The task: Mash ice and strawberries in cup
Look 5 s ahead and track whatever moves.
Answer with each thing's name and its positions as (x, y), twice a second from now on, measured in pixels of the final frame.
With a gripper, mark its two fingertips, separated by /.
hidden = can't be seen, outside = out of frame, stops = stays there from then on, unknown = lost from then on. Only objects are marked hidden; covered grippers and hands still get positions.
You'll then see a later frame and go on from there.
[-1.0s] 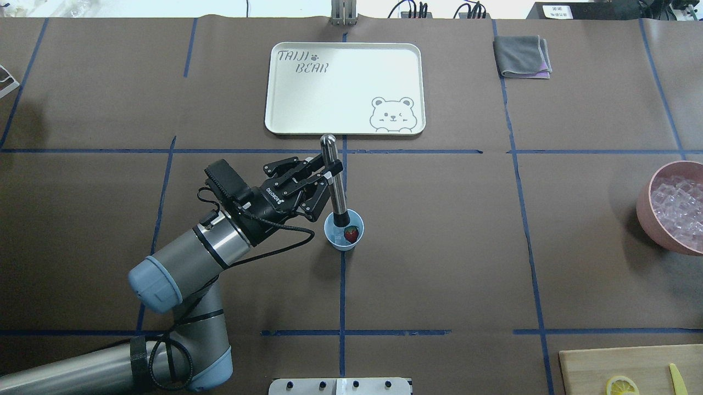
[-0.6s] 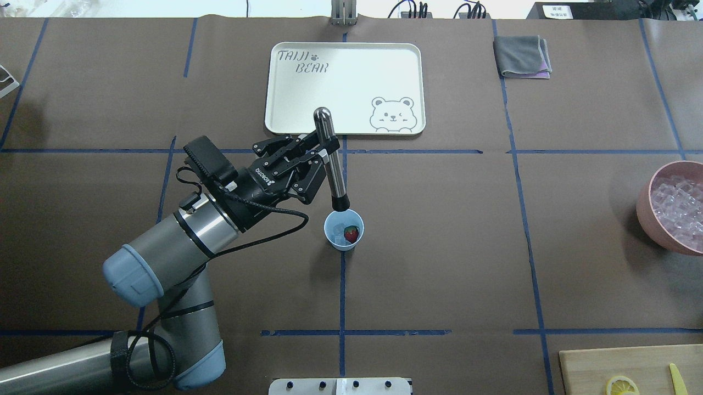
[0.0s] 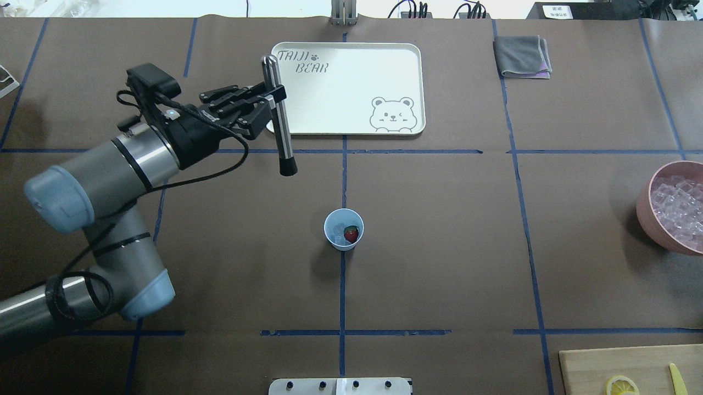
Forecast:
steel muddler with black tip: (279, 117) (203, 125) (126, 132) (71, 157) (23, 187) (2, 195) hidden hidden (1, 204) stops
robot's left gripper: (272, 84)/(282, 89) (184, 71)/(194, 73) (119, 100)/(130, 98) (60, 137)/(71, 133) (23, 165)/(34, 163) (3, 179)/(14, 178) outside/(1, 185) outside outside/(7, 191) outside/(8, 194) outside/(12, 197)

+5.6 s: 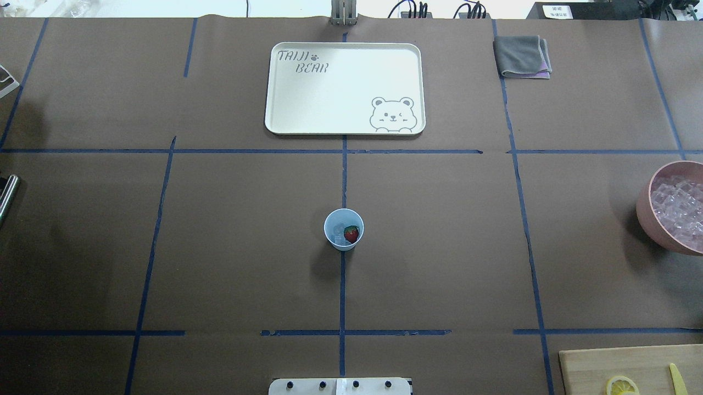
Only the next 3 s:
robot's left gripper: outside/(3, 184) outside outside outside outside outside outside

